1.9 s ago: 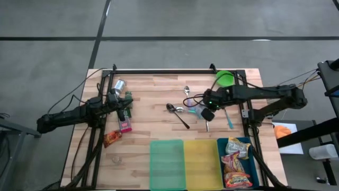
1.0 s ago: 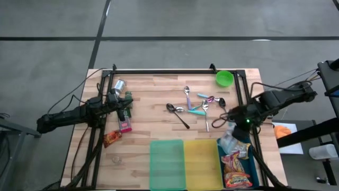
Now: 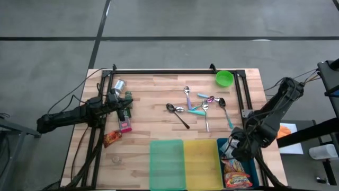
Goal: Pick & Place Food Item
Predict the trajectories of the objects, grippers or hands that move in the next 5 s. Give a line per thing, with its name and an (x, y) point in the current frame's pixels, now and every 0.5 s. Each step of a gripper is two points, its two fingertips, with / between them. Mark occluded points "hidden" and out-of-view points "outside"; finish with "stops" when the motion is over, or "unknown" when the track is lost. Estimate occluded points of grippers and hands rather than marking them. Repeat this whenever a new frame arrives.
robot's right gripper: (240, 149)/(240, 149) (237, 151)/(240, 147) (238, 151)/(242, 145) (227, 138)/(231, 131) (219, 127)/(222, 120) (206, 117)/(209, 109) (192, 113)/(193, 105) (189, 106)/(189, 98) (197, 105)/(197, 97) (202, 106)/(201, 98) (201, 106)/(201, 98)

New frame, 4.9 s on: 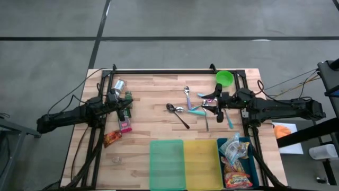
robot's left gripper: (133, 100)/(133, 100) (133, 100)/(133, 100) (133, 100)/(133, 100) (132, 98)/(132, 98) (137, 104)/(137, 104) (124, 96)/(124, 96) (124, 99)/(124, 99) (126, 97)/(126, 97) (129, 99)/(130, 99) (115, 92)/(126, 92) (112, 91)/(122, 92)

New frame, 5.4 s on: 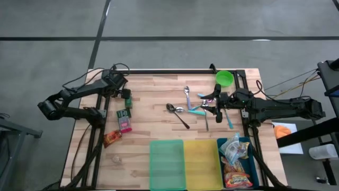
white-capped spice jar: hidden hidden hidden hidden hidden hidden (124, 96) (135, 114) (144, 130) (150, 144) (153, 148)
robot's left gripper: (112, 92)/(123, 94) (114, 92)/(123, 94) (115, 92)/(125, 93) (114, 91)/(123, 92) (116, 92)/(122, 92) (117, 89)/(123, 90) (122, 99)/(128, 98) (132, 120)/(138, 118) (140, 136)/(147, 133) (146, 151)/(154, 149) (148, 153)/(156, 151)

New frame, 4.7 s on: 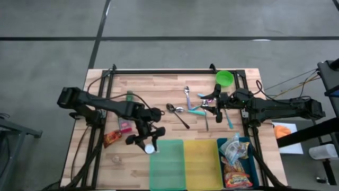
robot's left gripper: (147, 153)/(155, 151) (149, 152)/(158, 150) (151, 150)/(159, 149) (149, 150)/(157, 148) (149, 150)/(157, 148) (149, 150)/(157, 148) (147, 150)/(159, 148) (144, 148)/(157, 145) (132, 128)/(143, 125) (126, 111)/(138, 108) (123, 96)/(133, 95)

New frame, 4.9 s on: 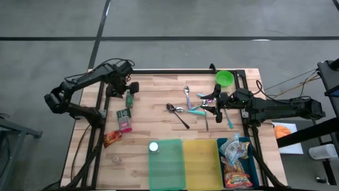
green spice jar: (129, 99) (129, 99) (129, 99) (129, 99) (129, 99) (129, 99) (130, 100) (130, 98) (131, 96) (134, 98) (141, 109)
robot's left gripper: (123, 97)/(133, 96) (125, 90)/(135, 91) (125, 90)/(135, 91) (125, 92)/(135, 93) (123, 94)/(133, 96) (126, 95)/(133, 95) (127, 95)/(133, 96) (127, 94)/(133, 94) (128, 90)/(134, 90) (131, 88)/(137, 89) (138, 98)/(144, 100)

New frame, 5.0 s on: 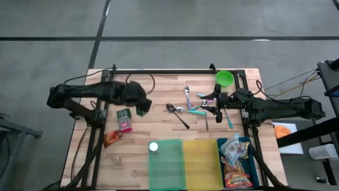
green spice jar: (141, 109) (147, 127) (153, 153) (155, 158) stops
robot's left gripper: (138, 98)/(144, 100) (146, 118)/(150, 124) (152, 144)/(155, 152) (157, 153)/(159, 161) (156, 157)/(158, 165) (155, 155)/(158, 163) (155, 155)/(158, 163) (155, 153)/(159, 165) (156, 155)/(160, 169) (153, 146)/(158, 160) (144, 122)/(153, 127)

